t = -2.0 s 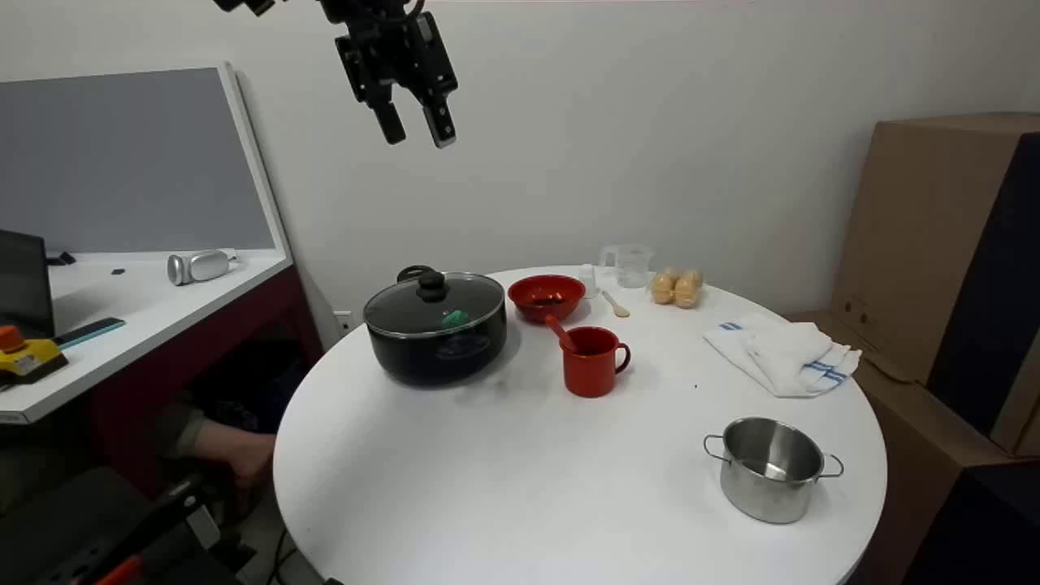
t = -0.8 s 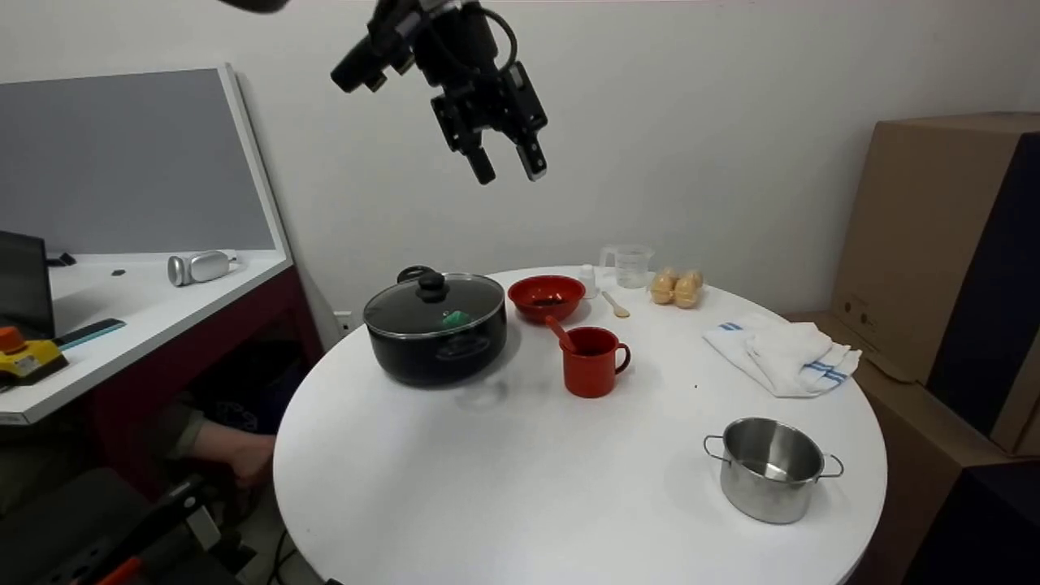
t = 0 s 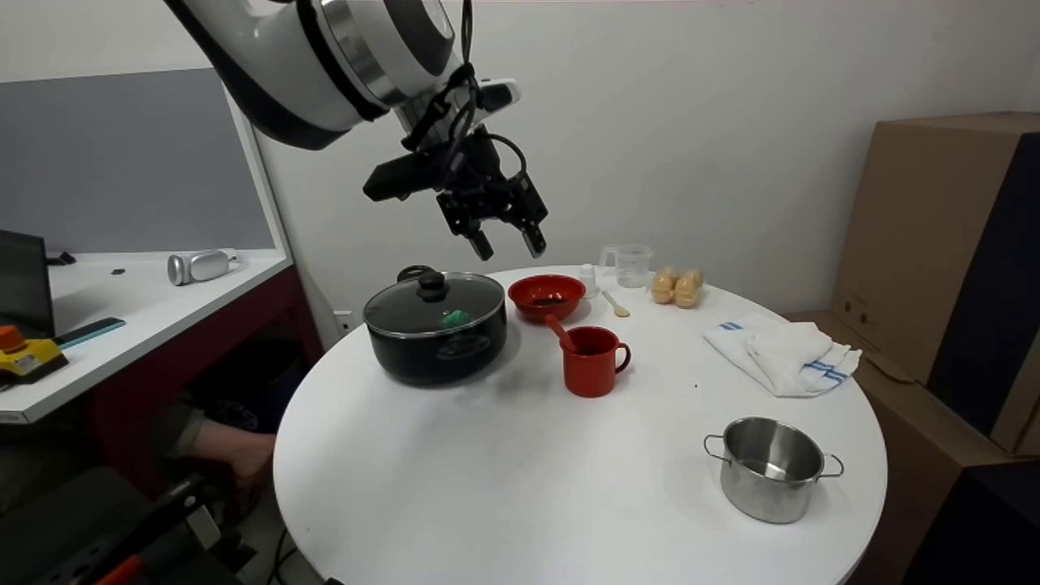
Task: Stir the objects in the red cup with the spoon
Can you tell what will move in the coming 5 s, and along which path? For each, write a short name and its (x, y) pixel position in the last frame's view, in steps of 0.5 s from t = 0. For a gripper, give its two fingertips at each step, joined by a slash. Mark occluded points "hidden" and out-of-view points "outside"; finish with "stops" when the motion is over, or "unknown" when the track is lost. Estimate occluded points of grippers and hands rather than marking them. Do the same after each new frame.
gripper: (538, 254)/(490, 257) (579, 290)/(531, 290) (595, 305)/(549, 302) (581, 319)/(538, 313) (557, 331)/(527, 326) (549, 332)/(541, 331) (554, 323)/(534, 318) (563, 307)/(523, 298) (556, 302)/(516, 292) (549, 307)/(511, 297) (553, 314)/(531, 308)

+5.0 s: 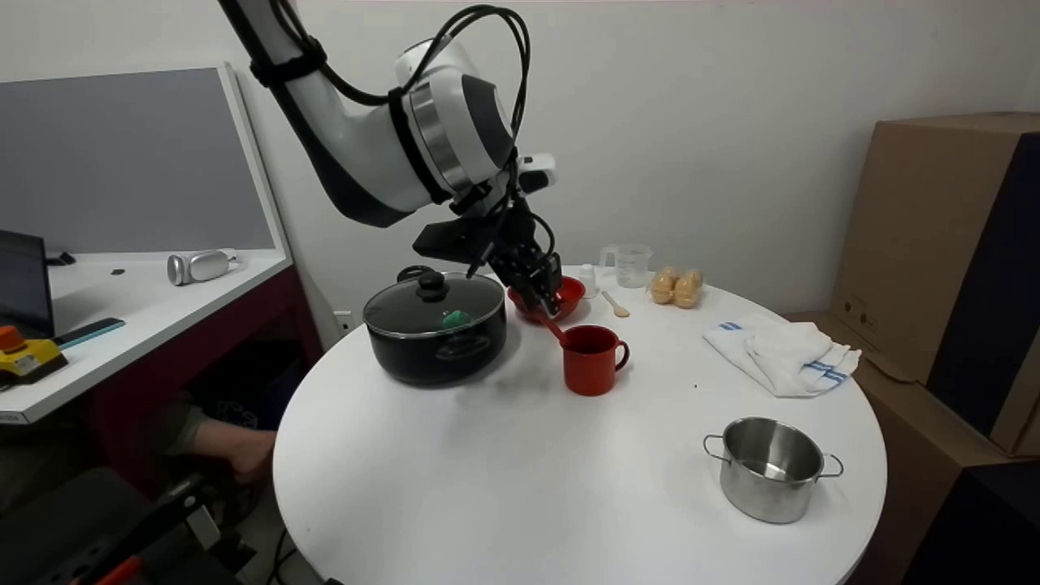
red-handled spoon: (567, 345) (564, 342) (558, 336) (550, 332) (549, 327) (562, 332) (554, 325) (569, 322) (563, 324) (539, 320) (556, 313)
red cup: (593, 359) (590, 359) (587, 357) (574, 355) (569, 354) (571, 360) (568, 357) (574, 356) (571, 355) (550, 351) (564, 349)
gripper: (553, 314)/(531, 308) (548, 311)/(539, 308) (545, 304)/(537, 301) (541, 300)/(534, 294) (548, 296)/(542, 288) (567, 299)/(561, 292) (552, 292)/(546, 286) (577, 281)/(570, 275) (563, 293)/(556, 287) (541, 283)/(535, 277) (583, 265)/(577, 260)

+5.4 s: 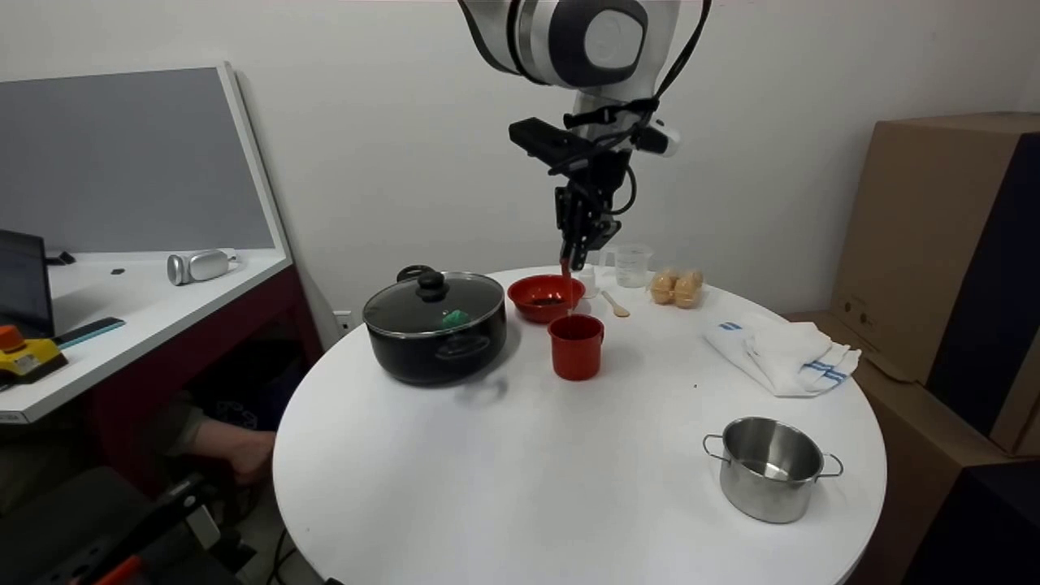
red-handled spoon: (569, 307) (535, 317) (545, 314) (559, 316) (555, 335) (546, 351) (534, 343) (516, 320) (505, 329) (518, 336) (547, 342)
red cup: (575, 348) (552, 345) (551, 345) (556, 347) (556, 355) (547, 373) (539, 378) (533, 368) (519, 363) (527, 366) (549, 375)
gripper: (574, 274)/(567, 268) (530, 283)/(523, 278) (541, 276)/(535, 269) (569, 279)/(564, 272) (556, 302)/(550, 294) (548, 324)/(542, 316) (549, 308)/(543, 300) (516, 281)/(510, 273) (494, 292)/(489, 285) (541, 305)/(537, 295) (582, 316)/(579, 305)

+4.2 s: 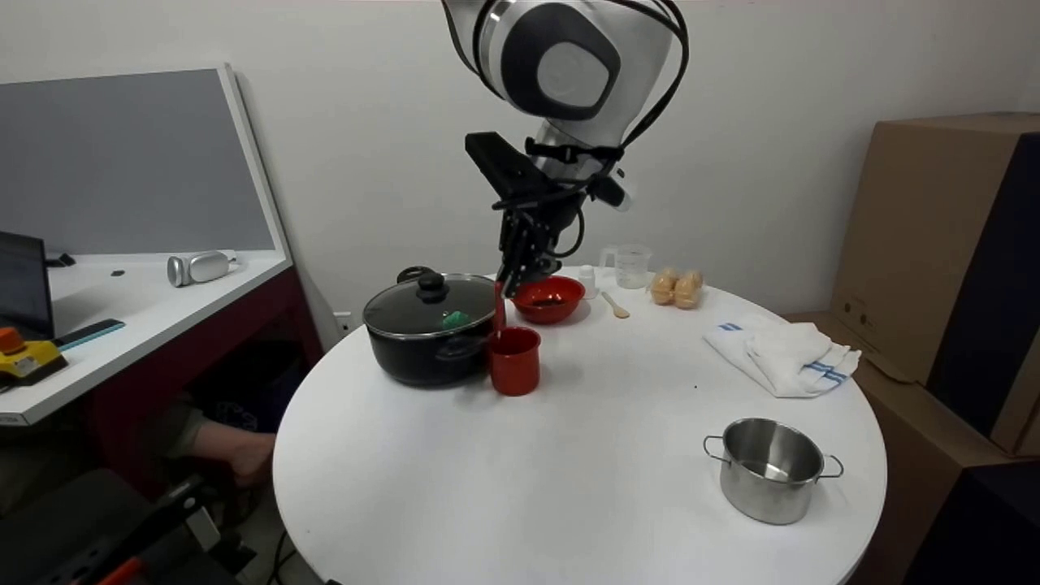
red-handled spoon: (501, 333) (530, 339) (559, 344) (564, 345) (522, 338) (522, 345) (567, 365) (570, 360) (566, 353) stops
red cup: (514, 361) (535, 370) (557, 379) (561, 381) (528, 369) (524, 371) (553, 388) (561, 388) stops
gripper: (507, 299)/(502, 290) (563, 308)/(559, 298) (594, 321)/(591, 310) (570, 303)/(565, 292) (502, 294)/(498, 284) (523, 313)/(519, 303) (582, 337)/(578, 325) (595, 329)/(591, 318) (556, 318)/(553, 308) (558, 328)/(554, 318) (592, 316)/(588, 306)

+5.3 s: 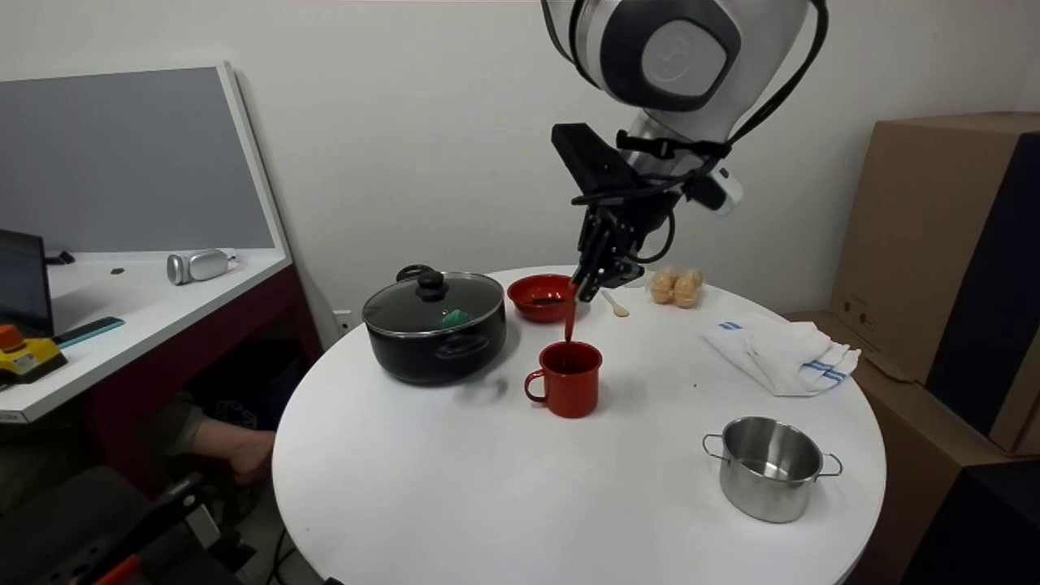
red-handled spoon: (567, 340) (511, 337) (524, 343) (546, 325) (550, 316) (535, 331) (526, 337) (524, 331) (522, 324) (512, 332) (538, 343)
red cup: (569, 379) (525, 365) (530, 369) (545, 367) (550, 363) (544, 361) (540, 359) (543, 359) (545, 359) (531, 360) (537, 369)
gripper: (579, 305)/(575, 296) (519, 303)/(515, 295) (525, 313)/(521, 304) (571, 293)/(566, 284) (557, 266)/(552, 258) (536, 286)/(532, 278) (543, 316)/(539, 307) (576, 318)/(571, 308) (557, 289)/(552, 281) (516, 299)/(511, 291) (551, 313)/(546, 304)

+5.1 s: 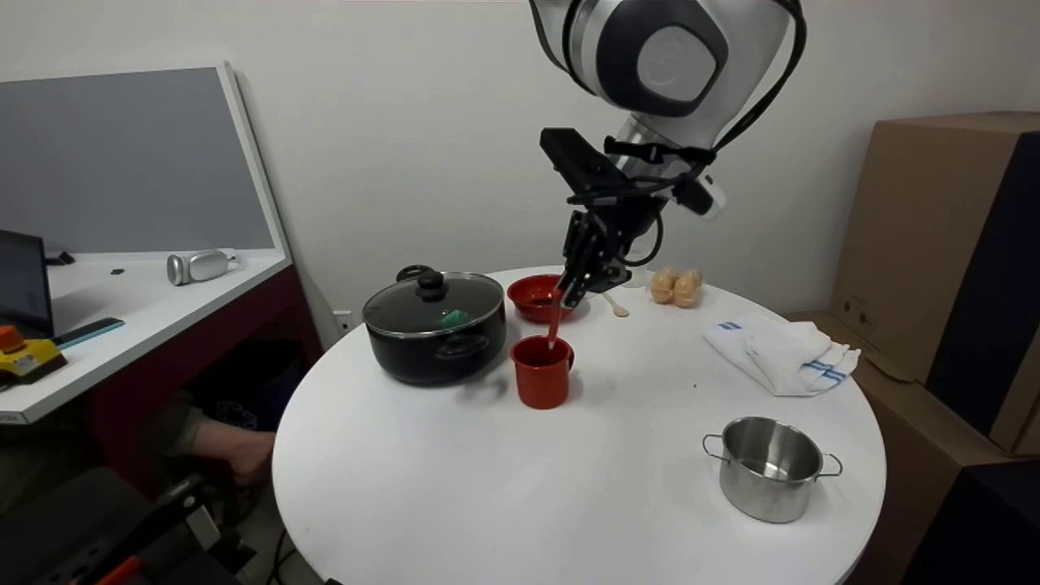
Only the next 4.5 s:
red-handled spoon: (551, 345) (539, 316) (501, 319) (524, 331) (564, 323) (543, 317) (530, 334) (518, 351) stops
red cup: (543, 372) (547, 368) (520, 352) (527, 360) (549, 369) (551, 369) (540, 370) (530, 370) stops
gripper: (566, 310)/(562, 301) (554, 279)/(549, 270) (501, 287)/(497, 279) (537, 301)/(532, 292) (583, 288)/(578, 278) (556, 281)/(551, 273) (524, 295)/(520, 287) (526, 323)/(521, 314) (510, 357)/(496, 338) (541, 355)/(505, 324)

